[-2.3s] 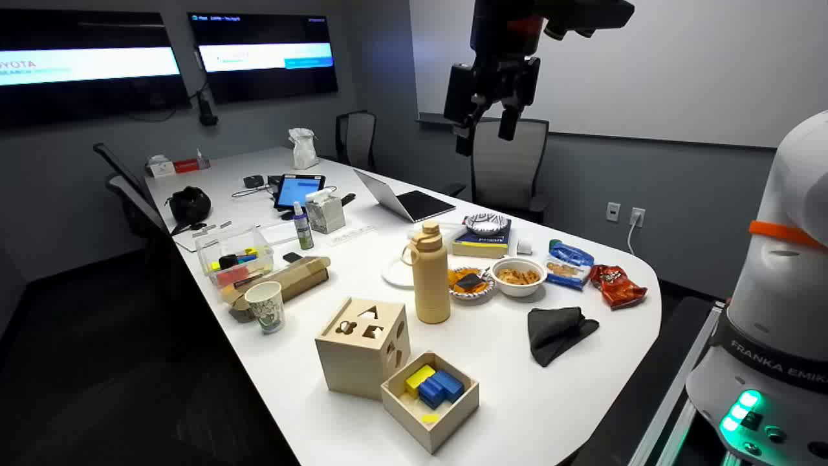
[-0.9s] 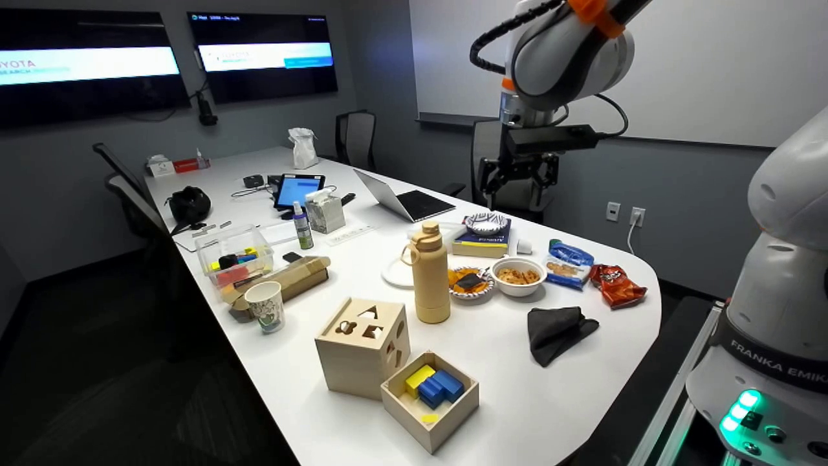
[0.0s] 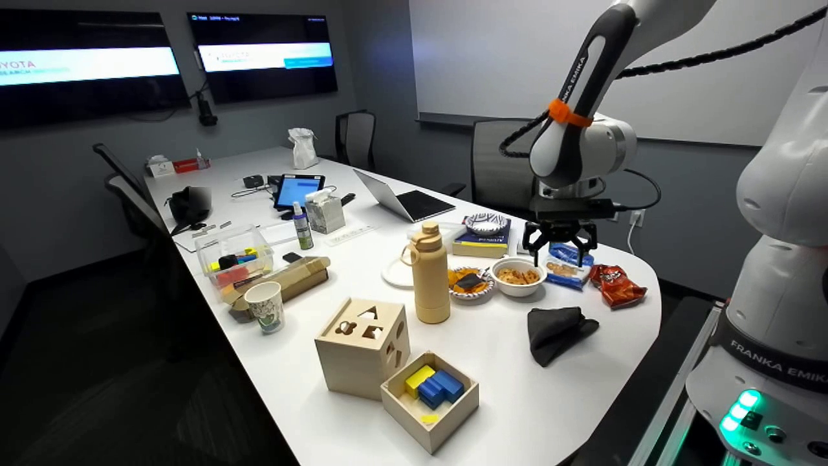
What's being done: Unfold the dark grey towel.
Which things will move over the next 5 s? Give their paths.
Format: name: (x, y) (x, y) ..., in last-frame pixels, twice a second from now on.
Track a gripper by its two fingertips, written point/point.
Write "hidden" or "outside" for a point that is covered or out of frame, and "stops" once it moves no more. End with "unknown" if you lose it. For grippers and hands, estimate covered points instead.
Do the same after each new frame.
dark grey towel: (558, 331) (558, 331) (558, 331) (558, 331) (558, 331) (558, 331) (558, 332) (558, 334) (555, 335) (548, 333) (540, 335)
gripper: (577, 265)/(537, 266) (584, 289)/(545, 283) (598, 305)/(558, 294) (608, 324)/(567, 311) (606, 320)/(566, 307) (591, 315)/(560, 304) (576, 318)/(568, 315) (580, 315)/(579, 314) (558, 304)/(556, 304) (534, 285)/(533, 285) (517, 288)/(500, 289)

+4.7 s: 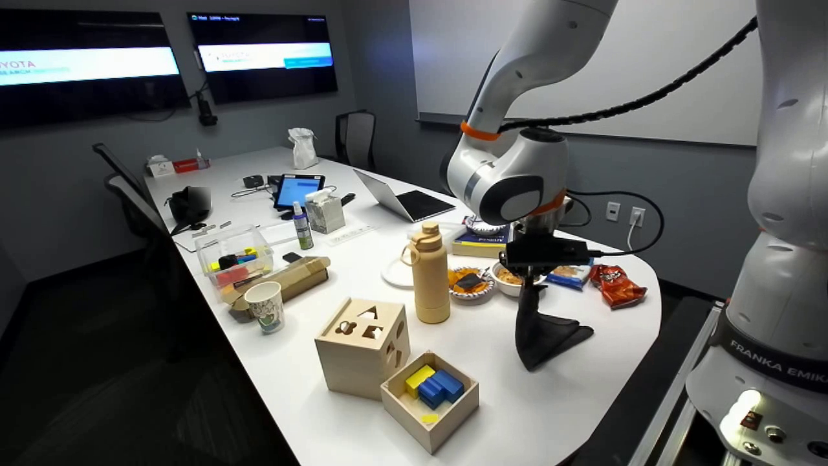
gripper: (529, 285)/(526, 285) (515, 290)/(492, 292) (532, 303)/(495, 304) (546, 313)/(506, 311) (565, 321)/(523, 318) (569, 323)/(529, 323) (557, 319)/(519, 318) (542, 313)/(507, 312) (527, 314)/(493, 310) (527, 317)/(494, 310) (535, 301)/(501, 291)

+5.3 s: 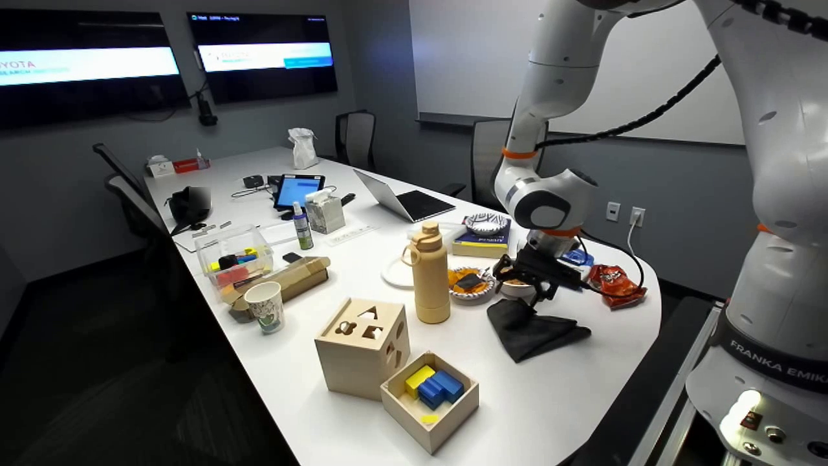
dark grey towel: (529, 330) (529, 330) (529, 330) (529, 330) (530, 330) (530, 330) (531, 330) (531, 330) (524, 327) (509, 320) (493, 312)
gripper: (529, 305)/(497, 293) (540, 324)/(509, 307) (537, 316)/(506, 301) (526, 315)/(505, 305) (527, 310)/(510, 303) (520, 308)/(519, 307) (525, 308)/(524, 308) (513, 298)/(512, 297) (508, 290)/(507, 289) (503, 281)/(502, 280) (488, 273)/(487, 273)

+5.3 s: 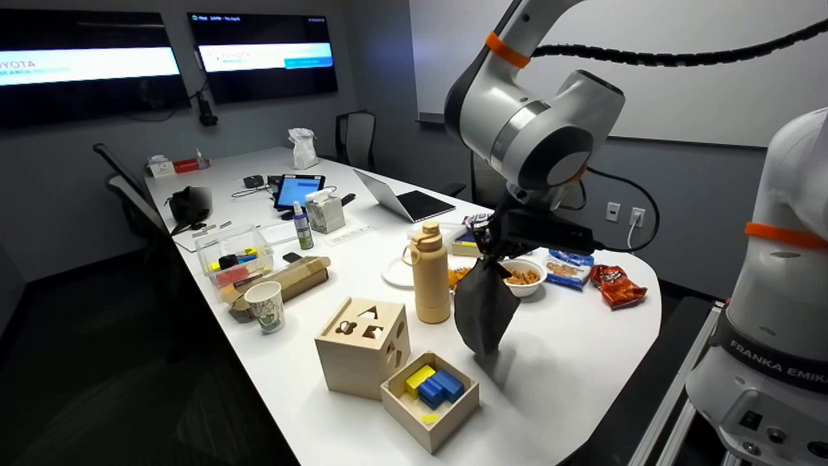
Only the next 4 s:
dark grey towel: (485, 308) (502, 285) (512, 274) (512, 282) (511, 291) (517, 294) (524, 294) (542, 319) (543, 326)
gripper: (486, 266)/(485, 266) (504, 235)/(502, 235) (516, 227)/(515, 227) (496, 244)/(494, 244) (507, 249)/(505, 249) (524, 247)/(523, 246) (532, 250)/(531, 250) (556, 277)/(554, 277) (568, 294)/(554, 293)

